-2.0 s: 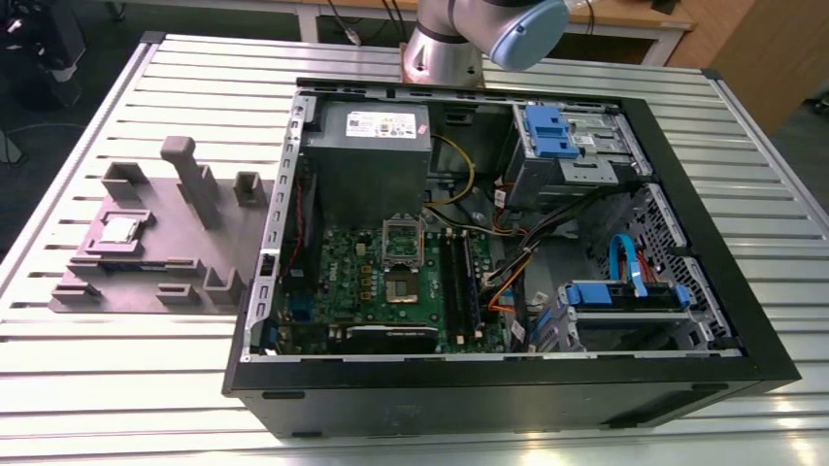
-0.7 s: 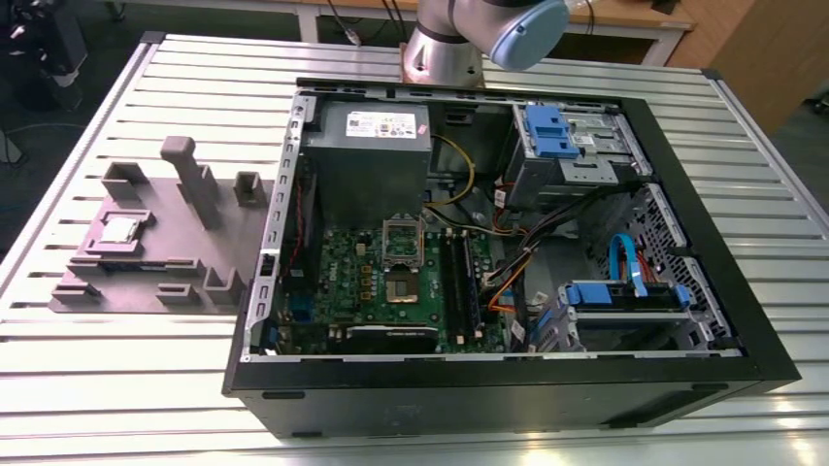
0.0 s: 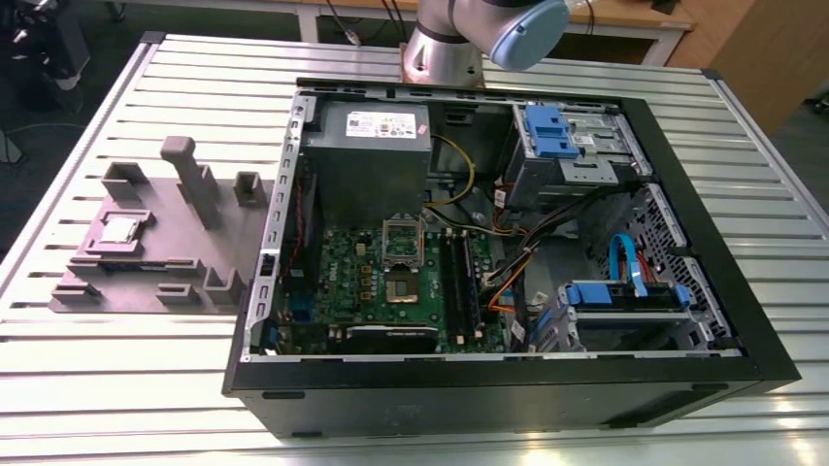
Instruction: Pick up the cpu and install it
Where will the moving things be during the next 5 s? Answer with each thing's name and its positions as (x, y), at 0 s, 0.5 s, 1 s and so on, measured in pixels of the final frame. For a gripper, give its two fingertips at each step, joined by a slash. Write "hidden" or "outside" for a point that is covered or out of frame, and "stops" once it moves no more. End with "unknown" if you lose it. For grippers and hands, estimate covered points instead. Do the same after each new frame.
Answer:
gripper: (76, 112)/(13, 107) (77, 114)/(15, 110) (79, 116)/(17, 112) (81, 120)/(19, 116) (84, 128)/(23, 124) (88, 133)/(27, 129) (89, 135)/(29, 131) (91, 140)/(32, 137) (95, 148)/(36, 145) (99, 155)/(41, 152) (100, 158)/(42, 156)

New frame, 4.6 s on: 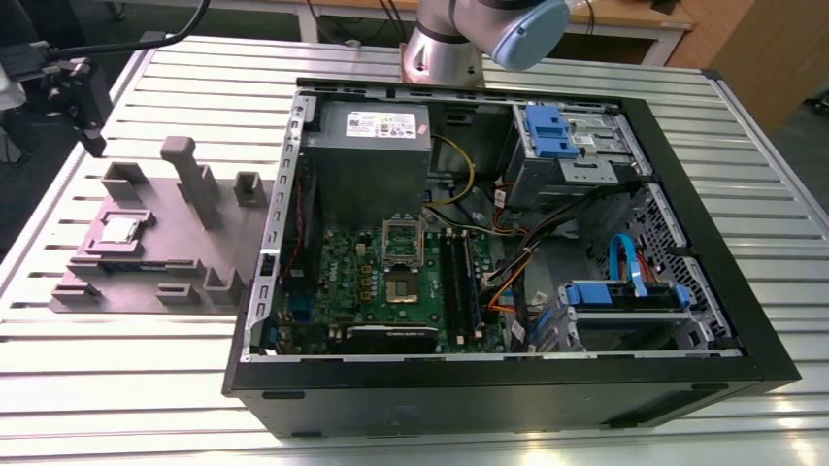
gripper: (100, 156)/(41, 153) (100, 158)/(42, 156) (100, 158)/(42, 156) (100, 158)/(42, 156) (101, 159)/(42, 159) (102, 160)/(43, 160) (103, 162)/(45, 162) (105, 166)/(47, 166) (107, 170)/(49, 170) (109, 174)/(52, 174) (112, 180)/(56, 180)

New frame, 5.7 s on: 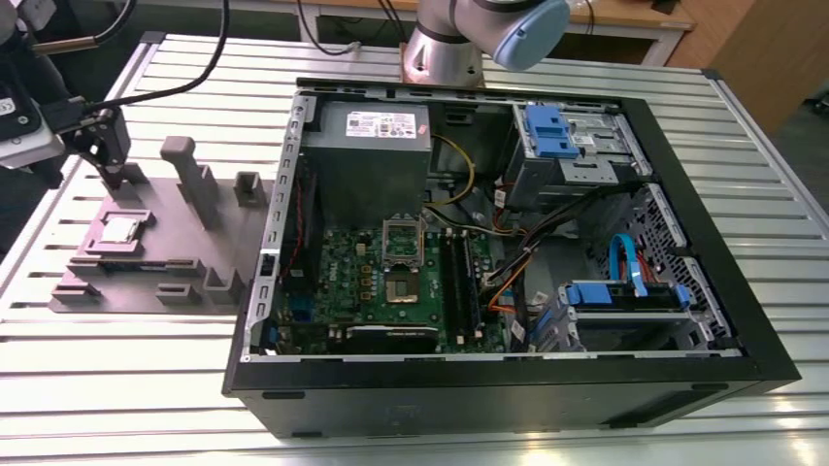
gripper: (118, 188)/(63, 188) (120, 190)/(65, 190) (121, 191)/(66, 191) (121, 191)/(66, 191) (121, 192)/(67, 192) (124, 195)/(70, 195) (128, 199)/(75, 200) (131, 203)/(79, 203) (135, 208)/(84, 208) (137, 213)/(87, 213) (140, 218)/(91, 217)

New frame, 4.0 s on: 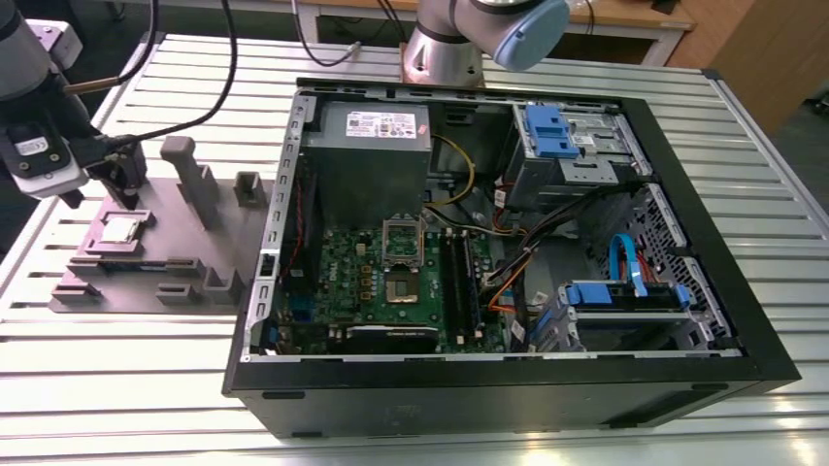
gripper: (135, 208)/(84, 208) (137, 213)/(87, 213) (140, 218)/(91, 217) (142, 221)/(93, 221) (142, 222)/(93, 221) (142, 225)/(94, 224) (144, 228)/(96, 228) (145, 231)/(98, 231) stops

